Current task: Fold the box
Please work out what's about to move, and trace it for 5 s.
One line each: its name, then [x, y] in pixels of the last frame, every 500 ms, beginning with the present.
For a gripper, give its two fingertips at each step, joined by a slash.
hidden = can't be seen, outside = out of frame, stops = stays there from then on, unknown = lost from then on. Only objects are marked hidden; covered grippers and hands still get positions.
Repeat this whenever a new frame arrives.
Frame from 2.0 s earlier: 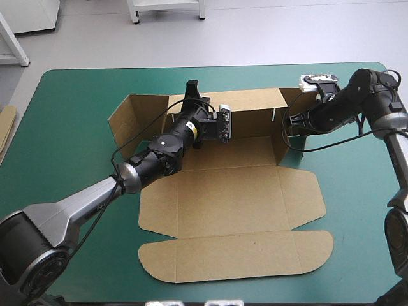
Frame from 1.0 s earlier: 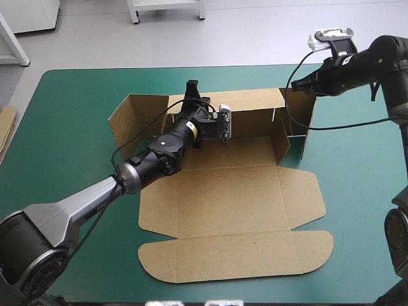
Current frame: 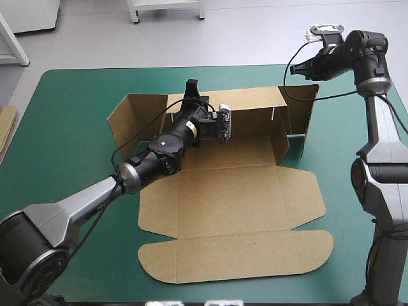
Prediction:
brown cardboard box: [226, 181] [226, 181] [226, 181] [225, 181] [223, 181] [221, 182] stops
right gripper: [306, 74]/[308, 78] [302, 78]/[304, 81] [301, 85]/[303, 89] [296, 94]/[298, 98] [290, 106]/[292, 110] [285, 120]/[287, 124] [279, 129]/[280, 135] [271, 127]/[272, 132] [262, 124]/[264, 129] [264, 118]/[266, 124] [269, 113]/[272, 119]

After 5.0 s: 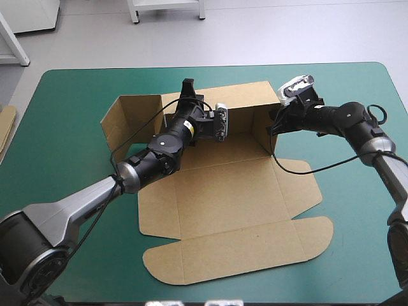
brown cardboard box: [218, 180] [220, 181] [226, 189] [227, 189] [228, 189] [229, 190] [244, 187] [252, 197] [247, 191] [243, 182] [243, 182]
left gripper: [200, 96]/[198, 115] [212, 96]/[206, 127] [237, 92]/[226, 134] [161, 85]/[147, 114] [85, 79]/[67, 94] [35, 104]/[27, 120] [66, 142]/[65, 145] stops
right gripper: [269, 113]/[272, 119] [270, 112]/[274, 118] [267, 113]/[273, 119] [268, 114]/[274, 119] [269, 115]/[274, 119] [271, 117]/[276, 120] [289, 102]/[295, 105] [288, 110]/[294, 112] [280, 116]/[286, 117] [282, 109]/[297, 108] [275, 110]/[292, 106]

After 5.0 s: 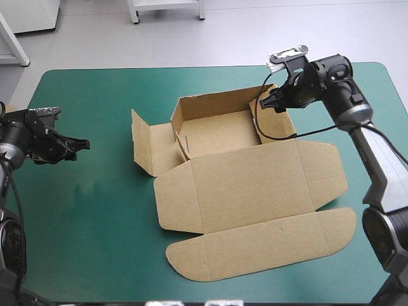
brown cardboard box: [243, 182] [243, 182] [243, 181] [250, 167] [245, 147] [249, 140] [259, 140] [265, 140] [260, 147] [244, 160] [225, 162]
left gripper: [66, 142]/[65, 146] [66, 142]/[65, 146] [67, 143]/[66, 146] [78, 135]/[77, 140] [108, 133]/[108, 138] [136, 120]/[137, 124] [164, 99]/[164, 104] [181, 84]/[182, 89] [185, 86]/[185, 92] [182, 105]/[181, 111] [177, 107]/[172, 113]
right gripper: [275, 110]/[292, 106] [270, 120]/[288, 116] [276, 118]/[282, 117] [282, 97]/[288, 98] [300, 73]/[305, 73] [307, 67]/[312, 66] [307, 70]/[312, 69] [307, 72]/[312, 70] [297, 78]/[302, 77] [278, 89]/[284, 88] [266, 96]/[272, 96]

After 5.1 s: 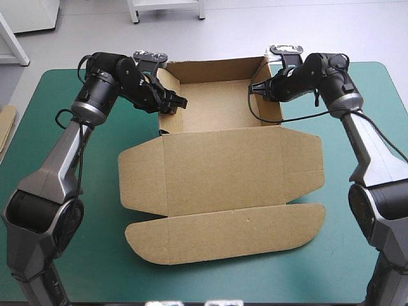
brown cardboard box: [222, 162] [228, 169] [223, 179] [221, 186] [221, 187] [220, 187] [220, 187] [220, 187] [220, 187] [220, 187] [239, 193]
left gripper: [176, 106]/[171, 112] [173, 111]/[164, 113] [171, 119]/[163, 120] [172, 126]/[165, 127] [176, 128]/[164, 128] [180, 117]/[161, 116] [166, 103]/[145, 103] [116, 141]/[85, 132] [85, 211]/[51, 201] [83, 225]/[49, 215] [83, 226]/[49, 215]
right gripper: [265, 97]/[270, 97] [268, 104]/[274, 104] [266, 115]/[271, 115] [263, 123]/[270, 123] [262, 124]/[270, 124] [262, 121]/[275, 120] [265, 116]/[285, 114] [272, 109]/[294, 107] [268, 110]/[289, 108] [261, 123]/[276, 121] [270, 125]/[276, 124]

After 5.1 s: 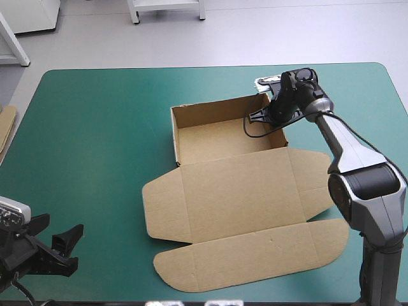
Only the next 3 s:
brown cardboard box: [242, 194] [308, 180] [343, 177] [354, 179] stops
left gripper: [83, 226]/[49, 215] [83, 225]/[48, 215] [81, 224]/[46, 214] [77, 223]/[43, 213] [69, 219]/[33, 210] [58, 214]/[20, 208] [62, 215]/[26, 209]
right gripper: [271, 125]/[277, 124] [356, 127]/[362, 127] [399, 135]/[402, 135] [407, 140]/[407, 140] [402, 128]/[406, 129] [365, 109]/[386, 110] [292, 130]/[319, 119]

